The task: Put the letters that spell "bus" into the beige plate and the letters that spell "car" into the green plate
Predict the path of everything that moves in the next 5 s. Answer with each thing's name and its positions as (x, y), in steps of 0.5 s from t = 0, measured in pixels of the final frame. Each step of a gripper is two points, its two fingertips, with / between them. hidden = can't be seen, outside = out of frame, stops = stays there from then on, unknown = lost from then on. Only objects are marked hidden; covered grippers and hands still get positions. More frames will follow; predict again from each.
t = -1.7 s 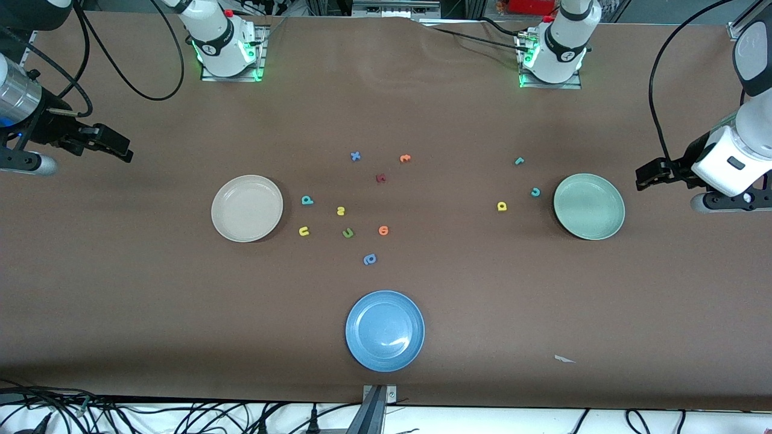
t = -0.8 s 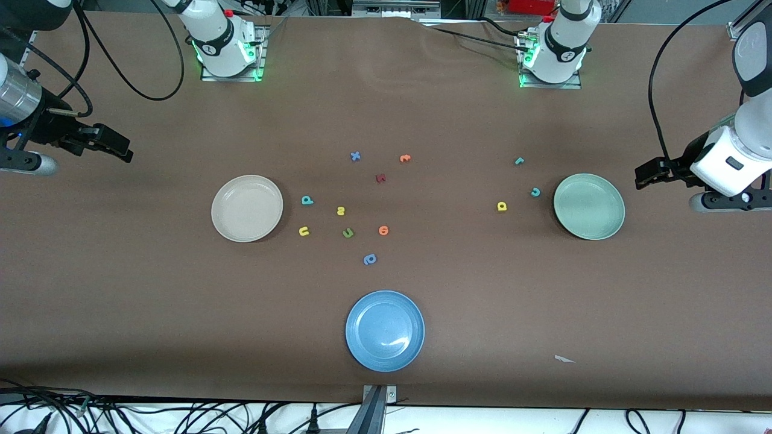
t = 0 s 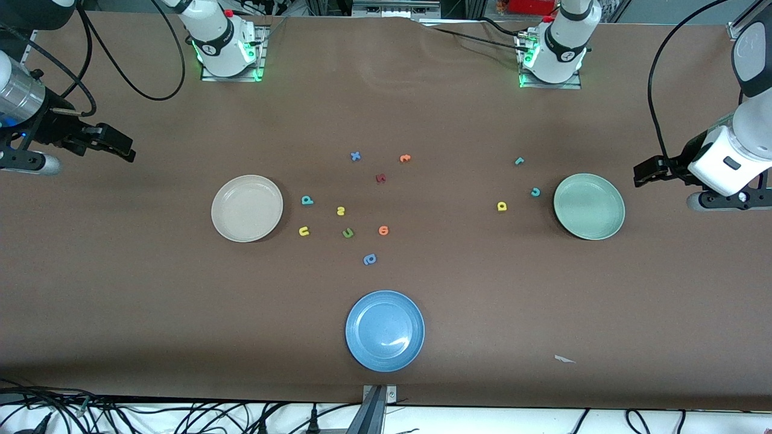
robot's left gripper: (636, 182)/(682, 180) (634, 183)/(679, 181) (633, 183)/(678, 182) (631, 182)/(676, 180) (626, 182)/(671, 181) (625, 183)/(669, 181) (624, 183)/(669, 181) (624, 183)/(669, 181) (618, 179)/(662, 178) (579, 171)/(620, 170) (558, 185)/(594, 178)
robot's right gripper: (87, 152)/(132, 158) (87, 152)/(132, 158) (87, 152)/(132, 158) (87, 152)/(132, 158) (87, 152)/(132, 158) (90, 152)/(134, 158) (92, 152)/(137, 157) (92, 152)/(137, 157) (99, 153)/(144, 157) (150, 174)/(192, 174) (210, 212)/(248, 214)

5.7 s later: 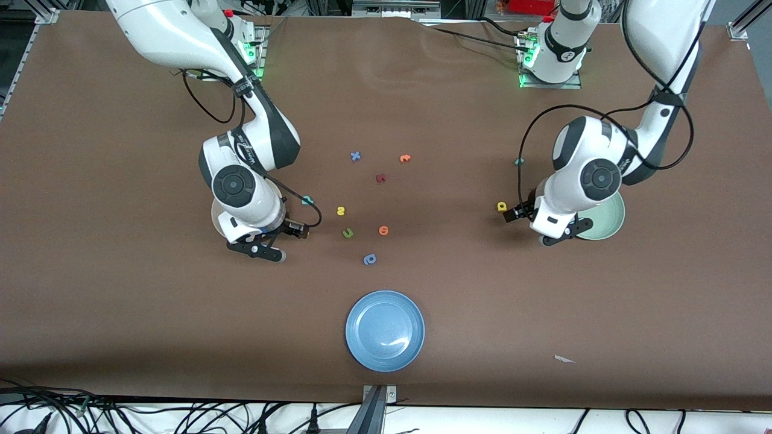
yellow letter u: hidden hidden (304, 230) hidden hidden hidden hidden hidden hidden (245, 210) (245, 210)
yellow letter a: (502, 206) (502, 206) (502, 206) hidden hidden hidden (502, 206) hidden (563, 187) hidden (571, 192)
robot's left gripper: (508, 215)/(537, 203) (498, 218)/(524, 205) (492, 217)/(515, 201) (490, 213)/(511, 199) (491, 214)/(511, 200) (495, 211)/(506, 204) (497, 210)/(505, 204) (514, 204)/(522, 198) (559, 190)/(569, 187) (571, 194)/(580, 191) (567, 200)/(591, 193)
robot's right gripper: (272, 228)/(298, 235) (287, 223)/(305, 240) (295, 221)/(307, 242) (301, 220)/(310, 238) (301, 224)/(308, 238) (303, 227)/(307, 236) (304, 231)/(308, 238) (255, 217)/(261, 225) (242, 205)/(251, 214) (247, 194)/(269, 216) (295, 187)/(309, 209)

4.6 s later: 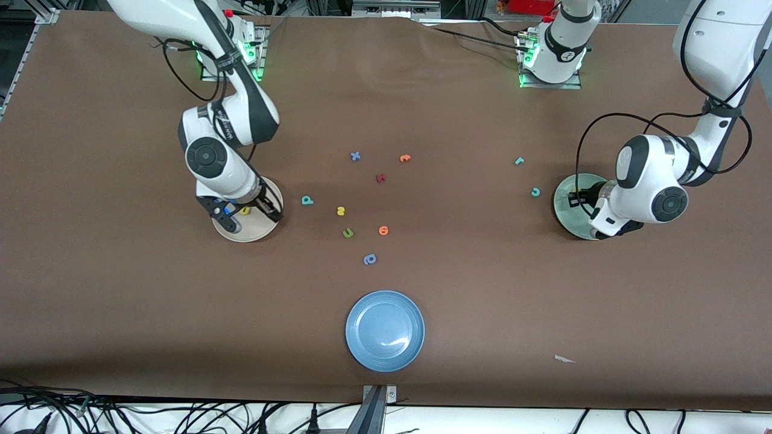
teal letter b: (306, 200) hidden hidden hidden hidden hidden hidden (258, 194) stops
robot's left gripper: (570, 195)/(579, 192) (566, 202)/(592, 193) (541, 204)/(565, 187) (526, 203)/(546, 185) (524, 201)/(541, 183) (523, 200)/(537, 184) (525, 197)/(532, 189) (526, 196)/(532, 190) (542, 194)/(549, 188) (587, 189)/(595, 185) (578, 190)/(588, 185)
robot's right gripper: (255, 192)/(277, 215) (298, 188)/(310, 209) (300, 192)/(310, 210) (301, 195)/(310, 210) (307, 198)/(312, 205) (293, 200)/(298, 207) (248, 199)/(255, 205) (247, 193)/(256, 202) (269, 191)/(288, 211) (311, 189)/(334, 208) (319, 202)/(348, 213)

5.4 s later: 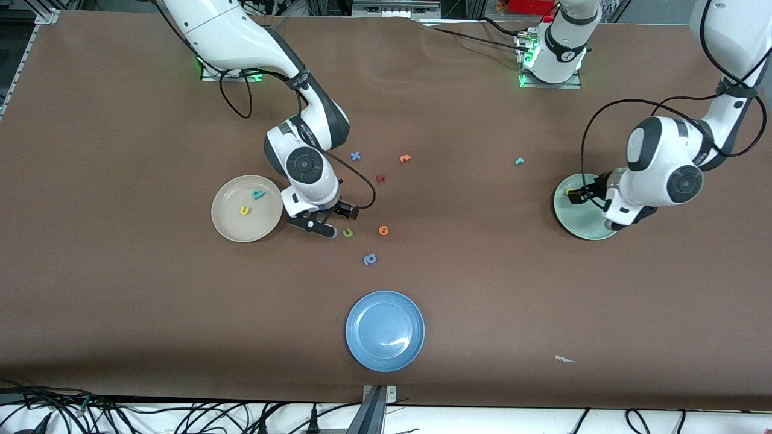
robot's left gripper: (569, 193)/(593, 182) (523, 184)/(549, 169) (505, 172)/(529, 157) (503, 165)/(525, 152) (505, 164)/(520, 155) (506, 164)/(519, 156) (507, 166)/(521, 157) (509, 167)/(522, 159) (510, 166)/(521, 159) stops
robot's right gripper: (320, 206)/(348, 216) (332, 206)/(347, 211) (333, 207)/(348, 211) (333, 208)/(346, 212) (334, 210)/(346, 213) (338, 211)/(344, 213) (324, 218)/(331, 220) (266, 219)/(274, 221) (252, 212)/(259, 214) (242, 213)/(270, 222) (219, 208)/(255, 216)

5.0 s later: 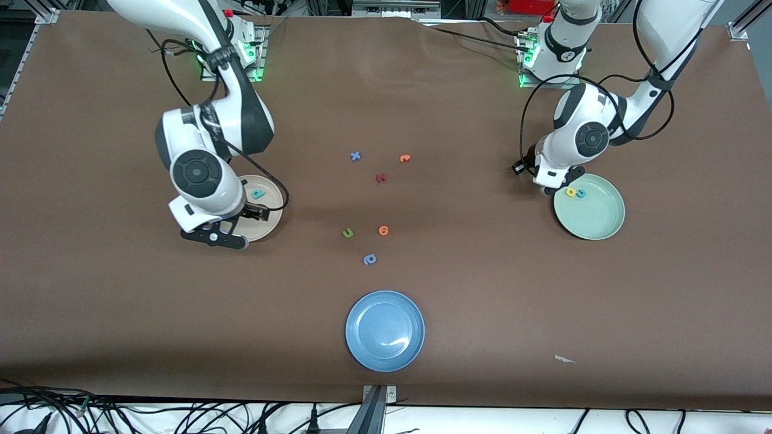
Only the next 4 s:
robot's left gripper: (516, 165)/(523, 161) (554, 177)/(563, 172) (605, 187)/(614, 184) (608, 203)/(630, 194) (637, 203)/(674, 191) (649, 191)/(694, 178) (640, 193)/(682, 177) (650, 202)/(690, 190) (641, 195)/(686, 189)
robot's right gripper: (219, 208)/(255, 216) (167, 199)/(207, 201) (118, 188)/(161, 184) (101, 191)/(149, 186) (90, 170)/(137, 164) (70, 153)/(119, 150) (57, 149)/(103, 149) (61, 150)/(108, 150) (70, 152)/(116, 152)

